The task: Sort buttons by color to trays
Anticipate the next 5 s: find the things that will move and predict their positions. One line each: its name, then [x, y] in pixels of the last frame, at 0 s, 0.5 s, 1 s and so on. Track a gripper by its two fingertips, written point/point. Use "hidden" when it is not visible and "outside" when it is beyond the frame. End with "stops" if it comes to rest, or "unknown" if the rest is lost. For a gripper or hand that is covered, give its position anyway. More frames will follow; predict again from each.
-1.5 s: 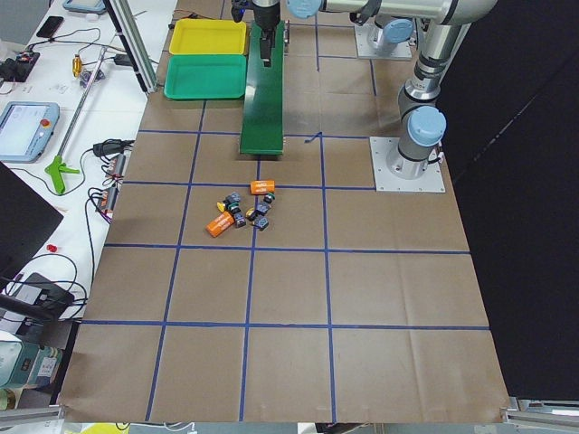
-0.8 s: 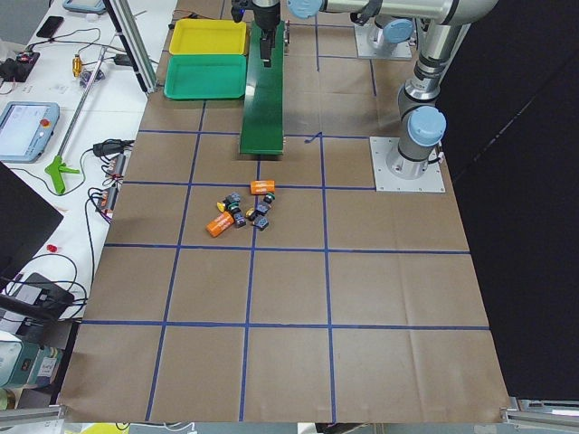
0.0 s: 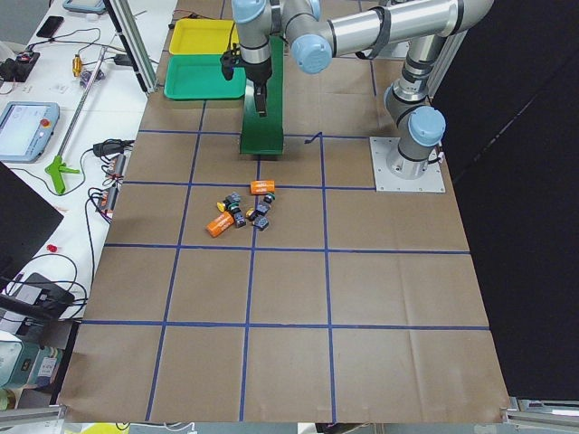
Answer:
orange cylinder: [262, 187] [262, 187] [262, 187] [262, 185] [262, 175] [262, 160] [262, 145] [261, 134] [259, 125] [261, 121] [263, 116]
robot's left gripper: [264, 112]/[265, 92] [258, 159]/[260, 138] [260, 186]/[261, 165] [263, 192]/[264, 172] [266, 193]/[267, 181] [263, 184]/[264, 173] [257, 155]/[265, 146] [254, 137]/[267, 133] [253, 128]/[266, 127] [256, 125]/[272, 124] [247, 134]/[271, 130]
robot's right gripper: outside outside outside outside outside outside outside outside [288, 1]/outside [284, 10]/[262, 8] [289, 13]/[268, 13]

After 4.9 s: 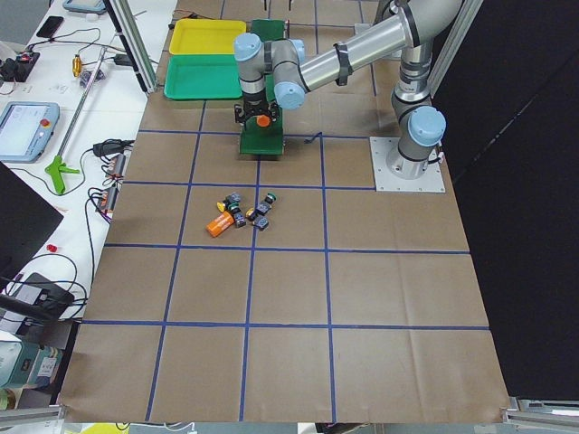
orange cylinder: [262, 118] [263, 107] [265, 96] [265, 87] [266, 80] [266, 72] hidden hidden hidden hidden [268, 34]
green push button: [265, 203] [265, 203] [265, 203] [264, 203] [263, 202] [262, 202] [260, 180] [259, 143] [259, 123] [260, 117] [261, 111]
robot's left gripper: [249, 128]/[272, 125] [246, 159]/[270, 153] [253, 180]/[278, 179] [257, 194]/[281, 198] [256, 201]/[279, 205] [259, 204]/[273, 206] [256, 184]/[268, 184] [252, 143]/[264, 141] [256, 126]/[267, 124] [249, 132]/[271, 127] [240, 155]/[263, 148]

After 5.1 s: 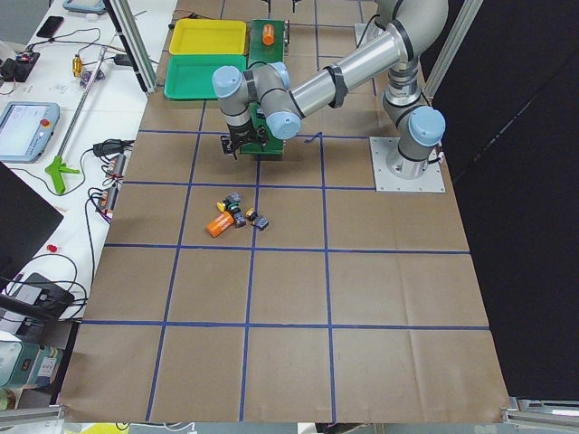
orange cylinder: [268, 34] [268, 29] [268, 24] [269, 19] hidden hidden hidden hidden hidden hidden [269, 12]
orange cylinder: [220, 224] [220, 224] [220, 224] [220, 224] [219, 224] [217, 222] [219, 209] [235, 163] [246, 137] [255, 126] [262, 116]
green push button: [261, 110] [262, 103] [263, 95] [264, 87] [265, 77] [265, 69] [265, 60] [263, 45] [254, 48] [239, 64] [227, 77]
robot's left gripper: [238, 157]/[262, 150] [223, 177]/[249, 178] [223, 203]/[247, 209] [210, 216]/[233, 223] [209, 218]/[229, 225] [214, 221]/[227, 225] [214, 203]/[227, 206] [229, 156]/[243, 156] [250, 127]/[263, 125] [257, 122]/[272, 119] [244, 130]/[267, 124]
robot's right gripper: [293, 15]/[271, 14] [292, 15]/[271, 14] [284, 21]/[263, 18] [278, 47]/[256, 43] [274, 66]/[253, 63] [276, 66]/[256, 65] [272, 63]/[260, 61] [271, 55]/[263, 53] [255, 36]/[246, 34] [233, 53]/[224, 51] [234, 65]/[218, 62]

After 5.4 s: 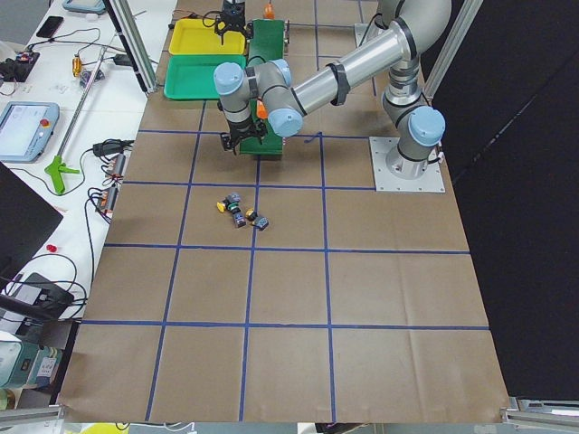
orange cylinder: [262, 108] [263, 99] [264, 90] [264, 81] [265, 72] [265, 63] [266, 55] [267, 48] [267, 41] [268, 34] hidden
small yellow push button: [258, 220] [258, 220] [258, 220] [258, 220] [257, 189] [255, 157] [256, 131] [265, 118] [266, 108] [267, 98] [267, 89]
robot's left gripper: [234, 157]/[257, 148] [235, 191]/[256, 177] [249, 221]/[267, 203] [252, 229]/[267, 213] [257, 225]/[264, 216] [254, 188]/[263, 182] [252, 133]/[262, 131] [261, 124]/[275, 122] [248, 143]/[271, 136] [234, 178]/[257, 167] [220, 205]/[244, 193]
robot's right gripper: [250, 45]/[229, 42] [271, 25]/[249, 24] [280, 21]/[258, 21] [287, 15]/[265, 15] [286, 15]/[264, 15] [287, 16]/[264, 16] [287, 16]/[264, 16] [287, 16]/[265, 16] [287, 16]/[264, 17] [282, 24]/[260, 23] [275, 44]/[254, 42]

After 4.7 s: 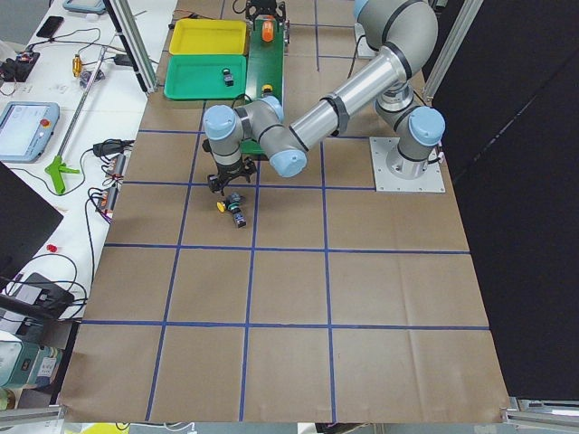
orange cylinder: [268, 31] hidden hidden hidden hidden hidden [269, 11] [269, 11] [269, 11] [269, 11] hidden
small yellow push button: [267, 93] [268, 85] [268, 77] [269, 69] [265, 55] [259, 38] [252, 26] [243, 32] [234, 39] [227, 43] [227, 43]
green push button: [237, 215] [237, 215] [237, 215] [237, 209] [244, 183] [255, 148] [264, 120] [264, 111] [265, 103] [266, 94] [266, 86]
robot's left gripper: [225, 191]/[248, 180] [223, 210]/[247, 199] [227, 218]/[250, 208] [233, 217]/[242, 213] [235, 179]/[244, 176] [249, 130]/[257, 129] [262, 126]/[270, 125] [242, 136]/[266, 134] [231, 167]/[255, 171] [223, 192]/[244, 202] [221, 193]/[241, 203]
robot's right gripper: [278, 33]/[256, 31] [273, 58]/[251, 55] [273, 73]/[252, 71] [276, 73]/[257, 71] [274, 68]/[264, 67] [272, 54]/[263, 53] [254, 35]/[245, 33] [234, 34]/[225, 32] [233, 36]/[219, 32] [249, 18]/[229, 15] [266, 21]/[245, 17]

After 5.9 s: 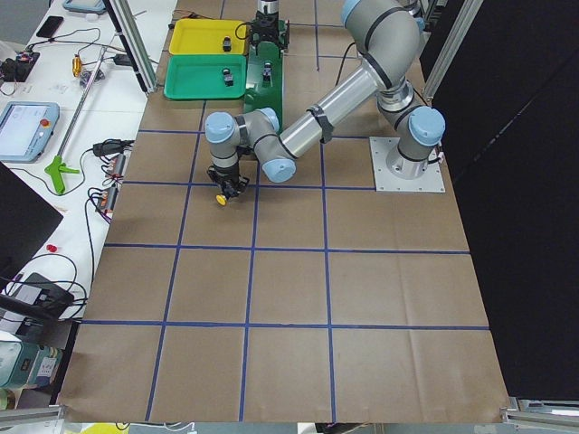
green push button: [267, 71] hidden hidden [266, 40] [255, 48] [237, 61] [220, 75] stops
yellow mushroom push button: [226, 193] [240, 158] [251, 139] [260, 129] [263, 120] [264, 112] [264, 103] [265, 92] [265, 83] [266, 76] [266, 68]
robot's left gripper: [225, 192]/[237, 196] [239, 160]/[251, 159] [253, 130]/[264, 127] [259, 128]/[271, 125] [253, 123]/[274, 116] [264, 107]/[278, 91] [266, 86]/[270, 68] [268, 75]/[270, 56] stops
robot's right gripper: [279, 58]/[259, 55] [282, 64]/[262, 63] [283, 60]/[264, 60] [274, 53]/[267, 53] [255, 36]/[247, 35] [225, 46]/[218, 44] [223, 62]/[209, 58] [245, 39]/[223, 35] [270, 20]/[248, 20] [277, 41]/[256, 40] [279, 66]/[259, 63]

